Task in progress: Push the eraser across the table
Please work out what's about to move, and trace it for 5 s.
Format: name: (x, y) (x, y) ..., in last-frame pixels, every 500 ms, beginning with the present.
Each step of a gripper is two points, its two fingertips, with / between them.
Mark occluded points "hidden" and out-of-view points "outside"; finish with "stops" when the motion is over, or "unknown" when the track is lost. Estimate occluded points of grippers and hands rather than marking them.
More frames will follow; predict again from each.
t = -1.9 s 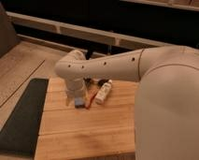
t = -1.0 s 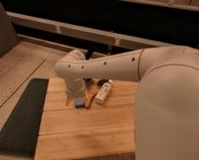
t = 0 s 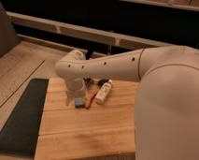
robot's right gripper: (69, 105)/(89, 103) (71, 95)/(90, 93) (83, 77)/(100, 79) (84, 77)/(100, 78) (111, 69)/(115, 70) (116, 68)/(117, 68) (116, 68)/(117, 68) (113, 73)/(114, 73) (109, 73)/(110, 74) (109, 77)/(110, 77) (108, 76)/(109, 76)

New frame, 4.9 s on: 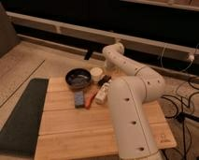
robot's right gripper: (108, 76)/(109, 76) (109, 77)/(110, 77) (109, 76)/(110, 76) (107, 62)/(108, 62) (106, 56)/(107, 56) (107, 56)/(108, 56) (107, 61)/(108, 61) (104, 66)/(105, 67) (106, 70)/(107, 70) (107, 73)/(108, 73) (104, 77)/(105, 77)

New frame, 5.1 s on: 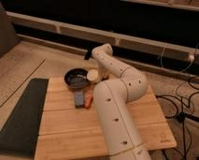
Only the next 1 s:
black eraser: (104, 78) (102, 76) (100, 74)
white paper cup: (94, 76) (93, 81) (93, 85)
robot's right gripper: (104, 77)/(105, 78) (105, 80)/(106, 81) (99, 72)/(99, 72)

